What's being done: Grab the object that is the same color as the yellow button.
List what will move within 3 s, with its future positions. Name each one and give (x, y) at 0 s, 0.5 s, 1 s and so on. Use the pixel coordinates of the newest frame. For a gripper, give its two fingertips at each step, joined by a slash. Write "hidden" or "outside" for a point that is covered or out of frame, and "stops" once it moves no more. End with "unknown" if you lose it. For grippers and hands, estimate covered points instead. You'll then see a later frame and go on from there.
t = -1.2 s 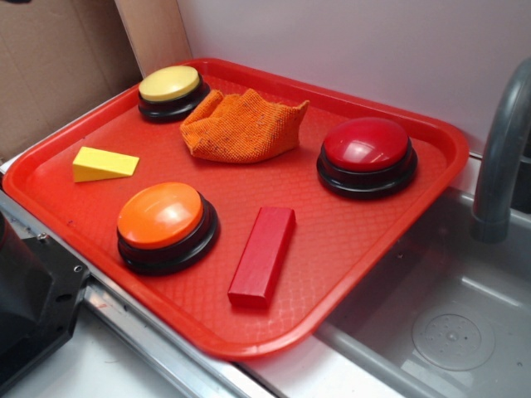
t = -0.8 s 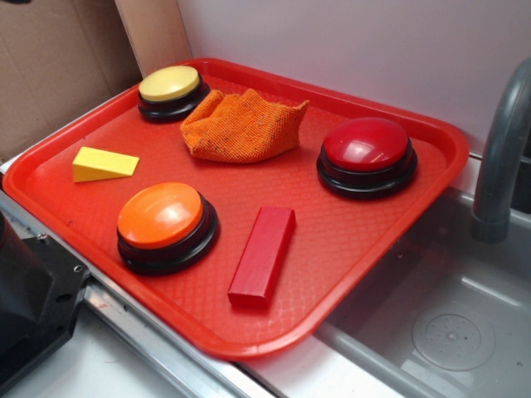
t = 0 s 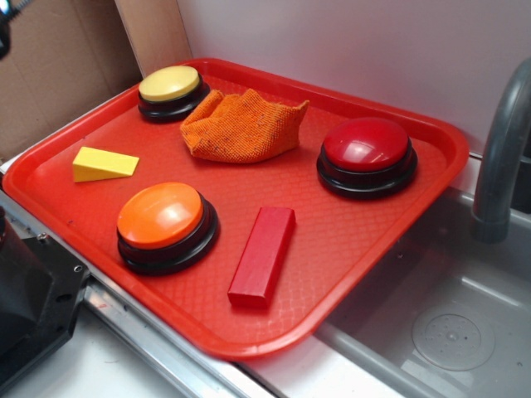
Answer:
robot's right gripper: (5, 13)/(9, 46) (56, 61)/(50, 96) (96, 92)/(94, 129) (73, 132)/(74, 170) (80, 137)/(78, 180) (89, 162)/(86, 192) (87, 141)/(96, 165)

